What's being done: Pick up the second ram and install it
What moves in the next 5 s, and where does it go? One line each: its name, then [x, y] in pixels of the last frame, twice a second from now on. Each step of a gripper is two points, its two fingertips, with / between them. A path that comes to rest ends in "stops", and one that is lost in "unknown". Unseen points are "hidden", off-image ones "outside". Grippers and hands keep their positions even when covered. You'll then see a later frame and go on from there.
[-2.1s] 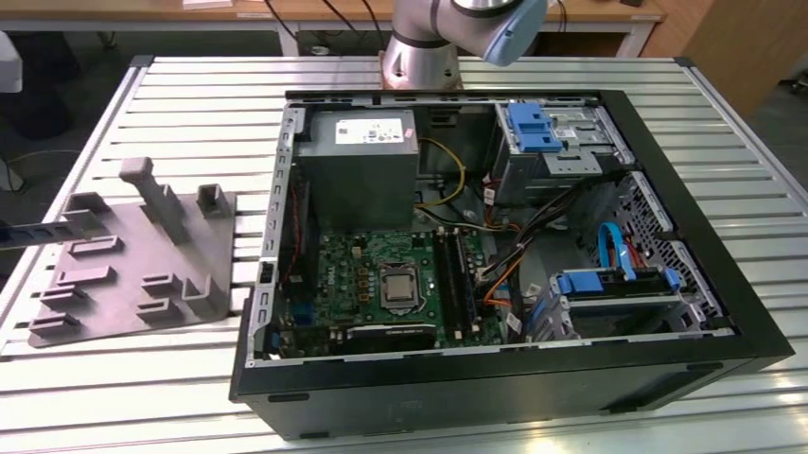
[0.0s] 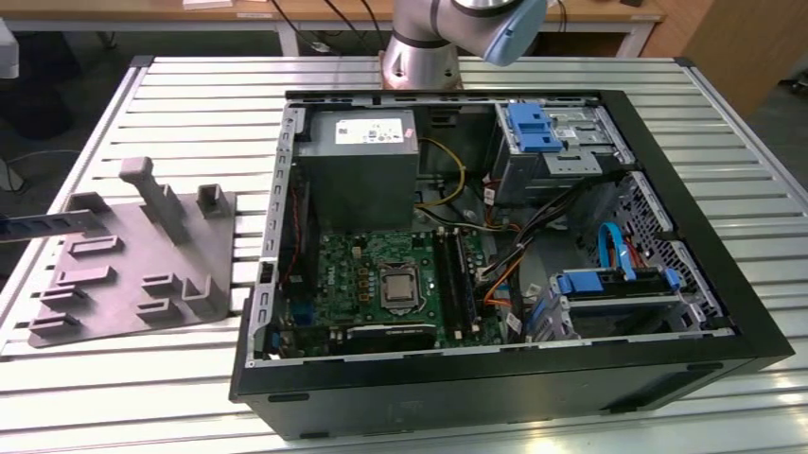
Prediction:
RAM stick: [13, 228] [19, 225] [26, 223] [33, 220] [40, 217] [51, 215] [65, 215] [79, 215] [93, 215] [114, 214] [140, 213]
gripper: [7, 242]/[6, 246] [20, 240]/[18, 245] [40, 237]/[39, 241] [58, 235]/[56, 239] [53, 228]/[52, 233] [53, 226]/[51, 230] [57, 226]/[55, 230] [77, 225]/[75, 229] [104, 223]/[103, 228] [131, 222]/[129, 226] [156, 221]/[155, 225]

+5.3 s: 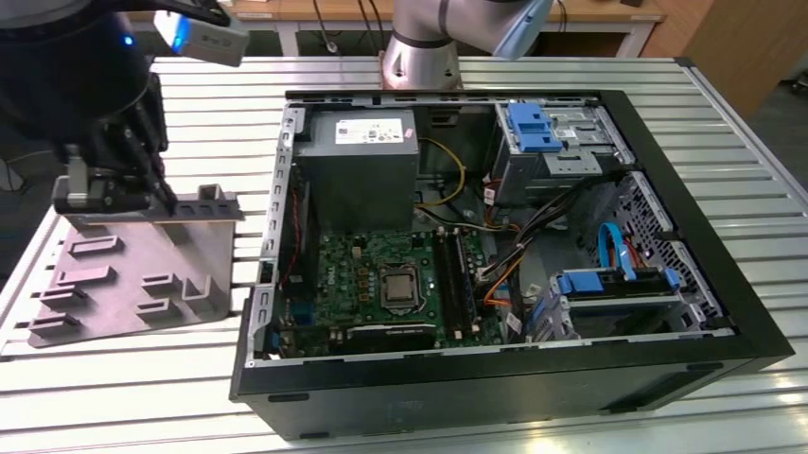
RAM stick: [155, 212] [181, 212] [208, 212] [230, 212] [257, 210] [278, 208] [300, 207] [323, 208] [346, 208] [361, 209] [376, 210]
gripper: [172, 220]/[171, 224] [197, 219]/[196, 223] [221, 219]/[220, 224] [245, 220]/[244, 224] [265, 218]/[265, 222] [284, 213]/[284, 217] [307, 213]/[307, 217] [330, 214]/[330, 217] [352, 214]/[352, 218] [370, 215]/[370, 219] [381, 216]/[381, 220]

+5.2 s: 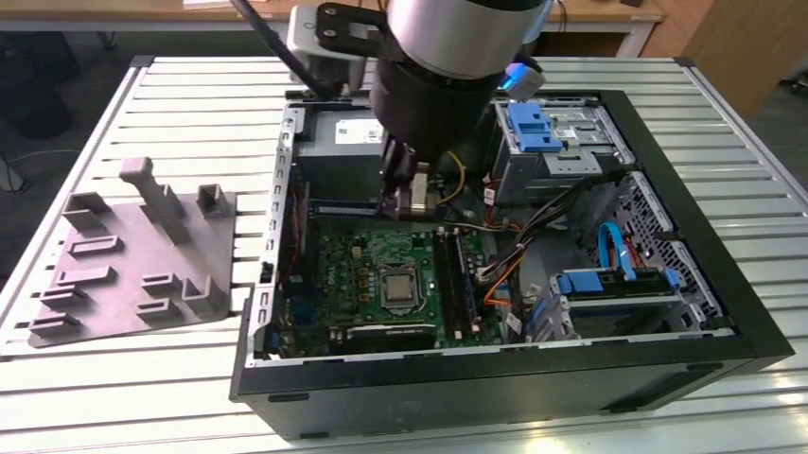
RAM stick: [383, 211] [397, 213] [408, 212] [417, 213] [425, 215] [429, 218] [431, 220] [430, 221] [429, 224] [428, 228] [427, 232]
gripper: [387, 216]/[387, 220] [404, 218]/[405, 221] [415, 217]/[416, 220] [417, 216]/[417, 220] [428, 217]/[429, 221] [438, 217]/[438, 221] [438, 221]/[439, 225] [437, 224]/[438, 227] [436, 225]/[436, 228] [435, 229]/[435, 233] [434, 234]/[435, 238]

